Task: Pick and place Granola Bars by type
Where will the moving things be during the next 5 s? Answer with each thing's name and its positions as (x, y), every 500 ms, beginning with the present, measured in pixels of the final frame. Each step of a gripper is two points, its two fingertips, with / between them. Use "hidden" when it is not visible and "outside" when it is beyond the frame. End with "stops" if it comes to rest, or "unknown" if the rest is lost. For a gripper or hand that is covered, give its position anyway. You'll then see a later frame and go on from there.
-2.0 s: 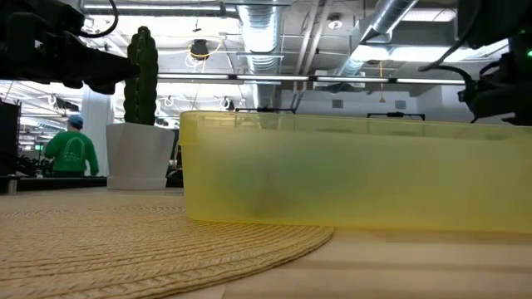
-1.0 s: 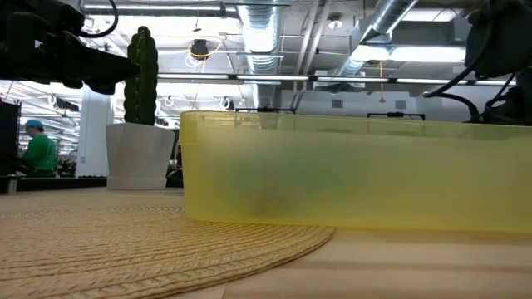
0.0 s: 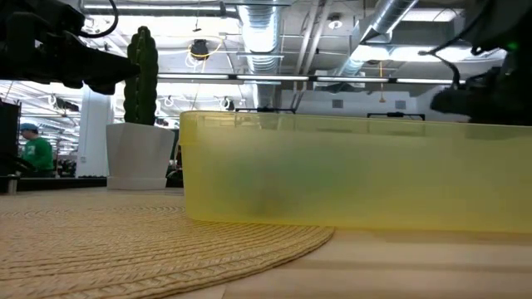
orange and white granola bar: hidden hidden (403, 117) (375, 111) (327, 100) hidden hidden hidden hidden hidden hidden
robot's right gripper: (470, 179)/(475, 180) (413, 140)/(418, 142) (397, 117)/(401, 119) (375, 120)/(379, 122) (318, 95)/(321, 96) (305, 91)/(309, 92) (301, 136)/(305, 138) (301, 158)/(306, 159) (299, 157)/(313, 160) (302, 120)/(317, 124) (332, 67)/(346, 72)

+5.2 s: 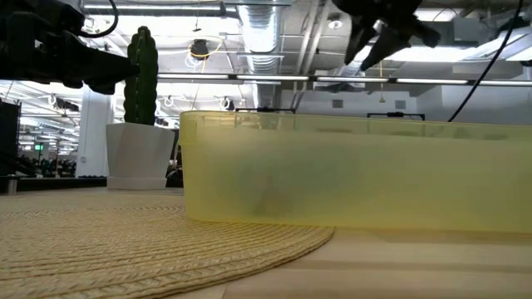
translucent yellow plastic bin: (376, 171) (376, 171) (376, 171) (376, 171) (376, 171) (376, 171) (337, 170) (294, 169) (278, 169) stops
robot's right gripper: (348, 63)/(362, 68) (370, 72)/(384, 76) (412, 125)/(426, 130) (466, 139)/(478, 141) (466, 157)/(467, 157) (463, 165)/(464, 165) (438, 169)/(438, 169) (405, 160)/(405, 160) (413, 163)/(413, 163) (439, 160)/(439, 160) (439, 162)/(454, 165)

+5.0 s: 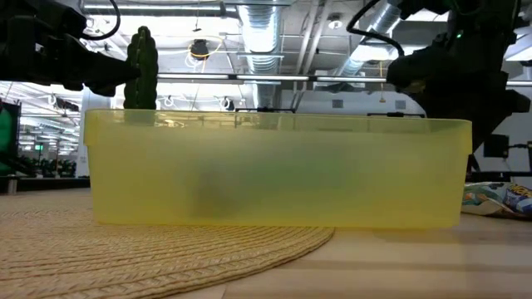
multicoloured white granola bar: (480, 201) (480, 201) (484, 203) (486, 202) (480, 190) (467, 165) (472, 201) stops
robot's right gripper: (439, 162)/(454, 165) (443, 174)/(462, 176) (459, 203)/(477, 200) (464, 205)/(473, 204) (455, 195)/(455, 195) (429, 155)/(429, 155) (434, 159)/(434, 159) (436, 164)/(441, 164) (423, 191)/(439, 187) (424, 209)/(438, 205) (430, 209)/(436, 208)

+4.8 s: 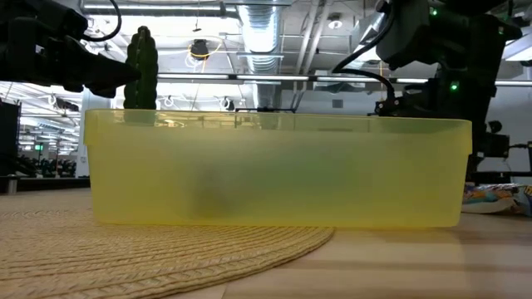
multicoloured white granola bar: (475, 201) (472, 195) (444, 159) (382, 101) (357, 90) (327, 96) (298, 103) hidden hidden hidden hidden
robot's right gripper: (426, 209)/(437, 206) (431, 208)/(434, 207) (407, 162)/(410, 163) (363, 92)/(365, 95) (343, 92)/(346, 94) (287, 78)/(291, 80) (281, 92)/(284, 93) (297, 136)/(300, 137) (293, 160)/(297, 161) (291, 162)/(301, 163) (288, 145)/(303, 148)

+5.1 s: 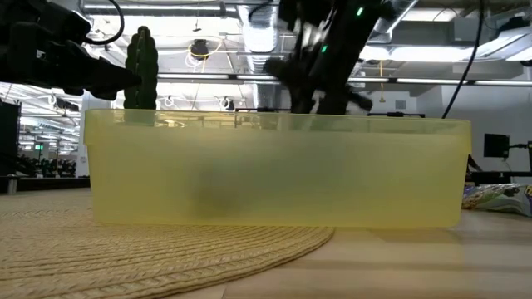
teal and green granola bar: (502, 199) (502, 199) (502, 199) (502, 199) (502, 199) (504, 199) (507, 199) (499, 166) (488, 126) (474, 96) (453, 84)
robot's right gripper: (293, 132)/(308, 136) (347, 76)/(359, 82) (371, 69)/(381, 75) (460, 140)/(472, 143) (501, 163)/(514, 164) (510, 204)/(523, 202) (506, 209)/(510, 208) (500, 209)/(502, 208) (475, 165)/(476, 165) (468, 88)/(468, 88) (448, 88)/(448, 89)

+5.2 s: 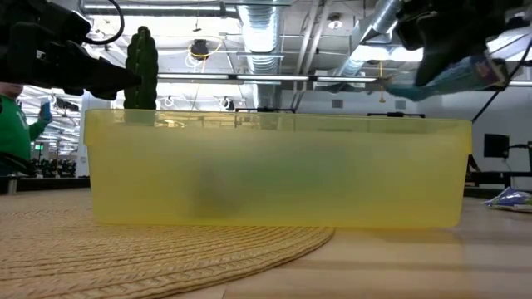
teal and green granola bar: (445, 79) (363, 55) (315, 36) (296, 79) (287, 115) hidden hidden hidden hidden hidden hidden
robot's right gripper: (417, 87)/(418, 88) (347, 77)/(348, 77) (297, 34)/(297, 35) (279, 92)/(280, 93) (286, 135)/(286, 136) (288, 147)/(289, 148) (279, 147)/(290, 153) (276, 146)/(291, 153) (277, 139)/(290, 146) (330, 109)/(341, 115) (394, 126)/(404, 129)

